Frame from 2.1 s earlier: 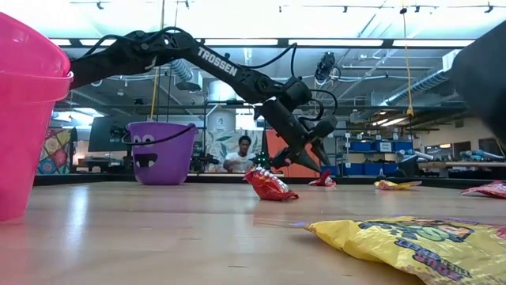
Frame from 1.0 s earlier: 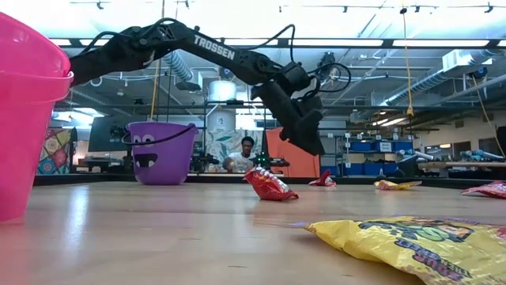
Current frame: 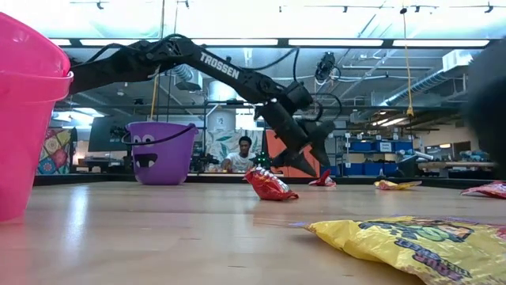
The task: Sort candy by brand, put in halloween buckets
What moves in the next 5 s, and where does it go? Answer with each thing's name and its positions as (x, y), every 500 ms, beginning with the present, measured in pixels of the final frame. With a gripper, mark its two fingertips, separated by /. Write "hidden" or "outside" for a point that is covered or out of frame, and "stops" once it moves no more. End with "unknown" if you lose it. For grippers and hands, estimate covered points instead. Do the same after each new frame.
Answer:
robot's left gripper: (317, 177)/(331, 170) (323, 175)/(334, 167) (326, 174)/(336, 167) (334, 163)/(335, 162) (320, 175)/(320, 175) (316, 182)/(316, 182) (328, 151)/(328, 151) (319, 159)/(319, 159) (334, 37)/(334, 36) outside outside
robot's right gripper: outside outside outside outside outside outside outside outside outside outside (327, 94)/(332, 100)

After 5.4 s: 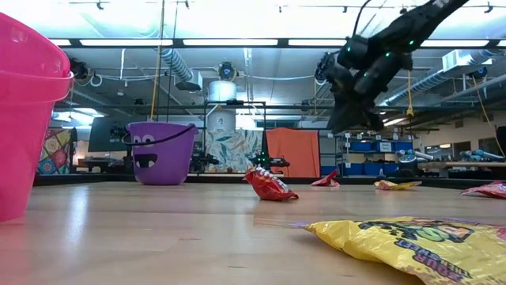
small red candy packet: (326, 180) (326, 180) (326, 180) (327, 180) (327, 179) (311, 167) (277, 131) hidden (166, 49) (181, 89) (183, 100)
robot's right gripper: (326, 129)/(331, 135) (322, 148)/(326, 151) (330, 166)/(335, 173) (325, 172)/(336, 180) (319, 182)/(330, 189) (315, 178)/(315, 179) (259, 103)/(260, 103) outside (173, 34)/(173, 35) (182, 95)/(182, 96) (179, 93)/(180, 98)

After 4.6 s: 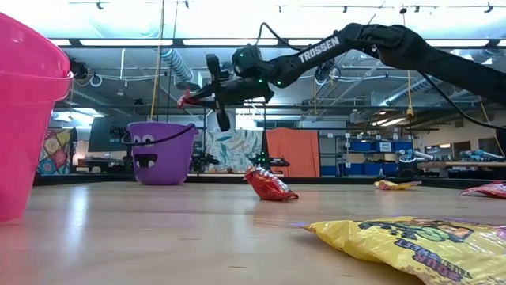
robot's left gripper: outside outside outside outside outside (287, 61)/(287, 61) (331, 92)/(331, 92) outside outside outside outside
robot's right gripper: (183, 98)/(183, 99) (179, 92)/(181, 100) (174, 81)/(177, 101) outside/(190, 9) outside outside outside (379, 46)/(385, 55) (418, 155)/(424, 159) (403, 181)/(410, 185) (406, 192)/(412, 195)

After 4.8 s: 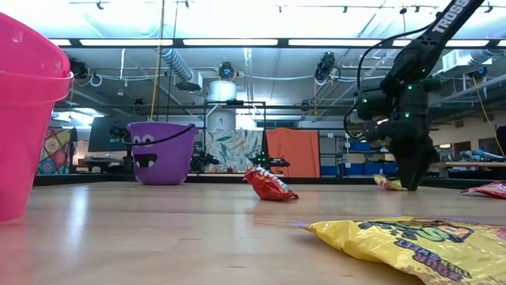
yellow candy packet: (393, 184) (392, 185) (392, 185) (390, 185) (382, 183) (363, 153) (282, 29) hidden hidden hidden hidden
robot's right gripper: (409, 193)/(415, 196) (400, 183)/(400, 184) (383, 161)/(389, 168) (392, 191)/(398, 195) (392, 196)/(394, 196) (360, 167)/(360, 167) (265, 12)/(264, 12) outside outside outside outside

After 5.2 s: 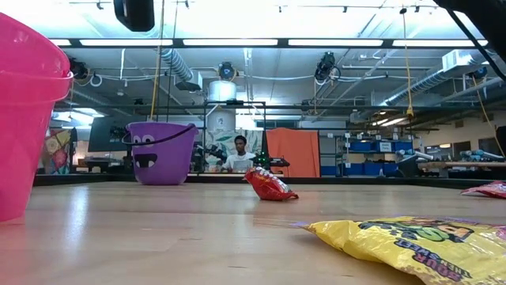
red Skittles packet: (270, 185) (270, 185) (270, 185) (270, 185) (268, 184) (258, 179) (249, 173) (241, 169) hidden hidden hidden
robot's right gripper: outside outside outside outside (210, 98)/(226, 112) (248, 140)/(259, 146) (276, 196)/(284, 198) (228, 149)/(229, 150) outside outside outside

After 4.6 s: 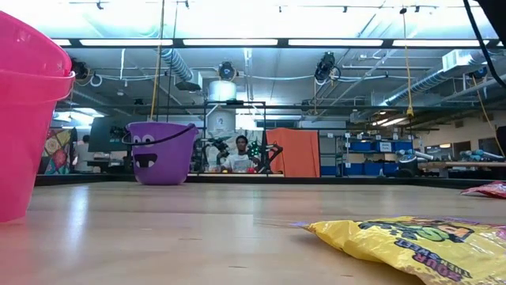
red Skittles packet: hidden hidden hidden hidden hidden hidden hidden (177, 13) (178, 69) (169, 101) hidden
robot's left gripper: outside outside outside outside outside outside outside (182, 8)/(183, 6) (181, 70)/(182, 69) (175, 102)/(178, 100) (183, 94)/(195, 81)

